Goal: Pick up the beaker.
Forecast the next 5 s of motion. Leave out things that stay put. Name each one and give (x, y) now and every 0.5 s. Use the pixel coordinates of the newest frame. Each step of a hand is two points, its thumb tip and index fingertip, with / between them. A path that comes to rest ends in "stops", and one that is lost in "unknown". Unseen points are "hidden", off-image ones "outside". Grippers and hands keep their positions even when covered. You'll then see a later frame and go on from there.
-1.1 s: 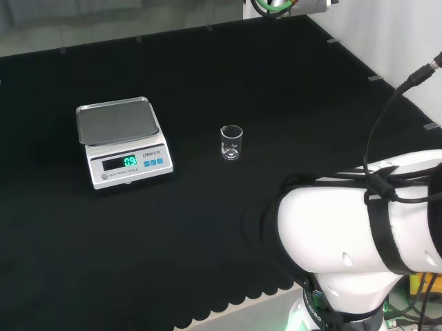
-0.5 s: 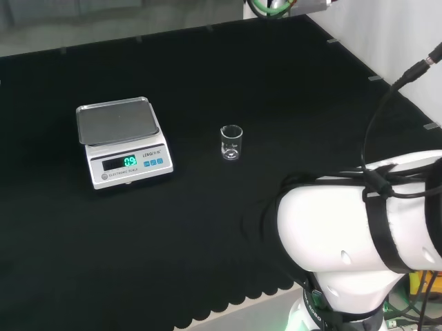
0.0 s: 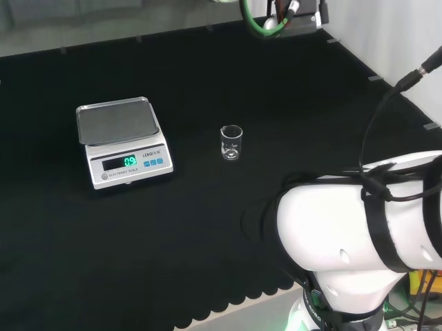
white five-fingered robot hand: outside (202, 8)/(243, 1) (198, 35)/(240, 25) (196, 68)/(236, 55) (199, 90)/(236, 76) (201, 104)/(237, 90) (201, 116)/(236, 102) (201, 129)/(234, 114) (202, 138)/(233, 123) (205, 143)/(232, 127) (207, 147)/(231, 131)

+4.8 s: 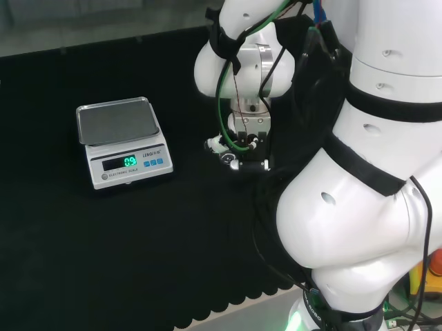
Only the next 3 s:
small clear glass beaker: (229, 147) (228, 148) (227, 149) (230, 132) (229, 113) (225, 97) (220, 82)
white five-fingered robot hand: (207, 146)/(231, 130) (208, 149)/(229, 133) (208, 152)/(228, 135) (211, 135)/(229, 118) (210, 115)/(227, 99) (205, 96)/(220, 81) (199, 77)/(213, 64)

